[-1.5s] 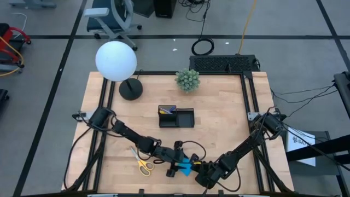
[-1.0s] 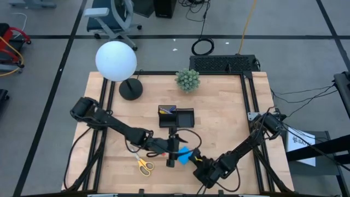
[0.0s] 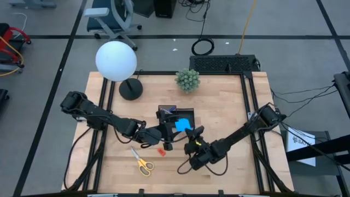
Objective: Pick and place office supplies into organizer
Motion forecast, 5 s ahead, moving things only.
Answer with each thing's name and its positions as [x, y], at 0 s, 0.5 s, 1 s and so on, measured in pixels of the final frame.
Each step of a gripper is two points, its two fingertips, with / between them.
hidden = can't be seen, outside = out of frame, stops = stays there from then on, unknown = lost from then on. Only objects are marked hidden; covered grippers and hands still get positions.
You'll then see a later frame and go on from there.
blue sticky note pad: [183, 125] [184, 123] [184, 120] stops
robot's left gripper: [179, 121]/[181, 131] [179, 122]/[181, 131] [179, 122]/[181, 131] [179, 122]/[181, 131] [179, 122]/[181, 131] [179, 120]/[181, 130] [179, 121]/[181, 130] [169, 121]/[171, 131] [163, 122]/[165, 131] [161, 125]/[162, 135] [159, 139]/[158, 149]
robot's right gripper: [185, 128]/[185, 128] [187, 120]/[187, 120] [188, 118]/[188, 118] [187, 119]/[187, 119] [186, 121]/[186, 119] [186, 126]/[186, 121] [186, 129]/[187, 124] [187, 133]/[187, 128] [200, 124]/[201, 119] [213, 117]/[214, 111] [213, 118]/[215, 112]

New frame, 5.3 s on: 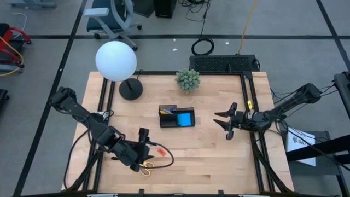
robot's right gripper: [214, 119]/[215, 113] [216, 114]/[217, 109] [220, 108]/[221, 104] [216, 96]/[218, 91] [209, 84]/[210, 78] [199, 79]/[201, 74] [199, 80]/[201, 75] [198, 89]/[200, 84] [205, 95]/[207, 90] [206, 100]/[207, 95] [206, 102]/[206, 99]

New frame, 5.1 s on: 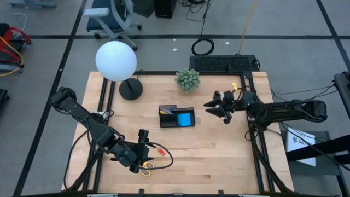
robot's left gripper: [156, 148]/[154, 158] [156, 148]/[154, 158] [156, 148]/[154, 158] [156, 148]/[154, 158] [156, 148]/[154, 158] [152, 155]/[148, 165] [152, 158]/[148, 168] stops
robot's right gripper: [205, 108]/[204, 104] [194, 89]/[196, 84] [197, 76]/[201, 72] [208, 70]/[214, 67] stops

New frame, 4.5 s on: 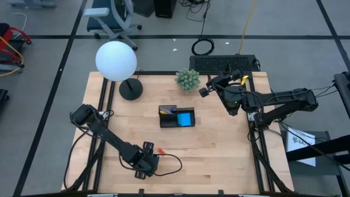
yellow-handled scissors: hidden hidden hidden hidden hidden hidden [153, 149] [161, 133] [163, 118] [163, 110] [167, 109]
robot's left gripper: [151, 157]/[149, 166] [152, 159]/[150, 167] [151, 163]/[151, 164] [151, 164]/[151, 164] [152, 164]/[152, 164] [154, 158]/[154, 158] [159, 142]/[159, 142] [167, 125]/[167, 125] [161, 109]/[161, 109] [162, 101]/[162, 101] [168, 101]/[168, 101]

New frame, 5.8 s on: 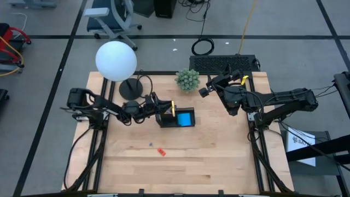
robot's left gripper: [174, 102]/[174, 102] [174, 101]/[174, 101] [174, 100]/[175, 102] [173, 98]/[175, 104] [174, 100]/[175, 107] [172, 100]/[175, 108] [169, 98]/[172, 105] [166, 102]/[169, 110] [180, 113]/[181, 122] [185, 117]/[187, 128] [177, 119]/[179, 130]

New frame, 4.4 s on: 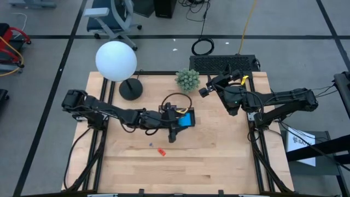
yellow-handled scissors: [177, 113] [177, 113] [177, 113] [177, 113] [177, 113] [177, 112] [176, 112] [166, 114] stops
robot's left gripper: [186, 116]/[188, 126] [180, 122]/[182, 133] [160, 110]/[165, 120] [144, 103]/[149, 112] stops
robot's right gripper: [208, 70]/[214, 67] [208, 70]/[214, 67] [208, 70]/[214, 67] [188, 98]/[190, 93] [187, 118]/[187, 113] [182, 120]/[182, 115] [181, 119]/[180, 114] [180, 118]/[180, 113] [181, 114]/[181, 109] [195, 95]/[197, 90] [205, 84]/[209, 80]

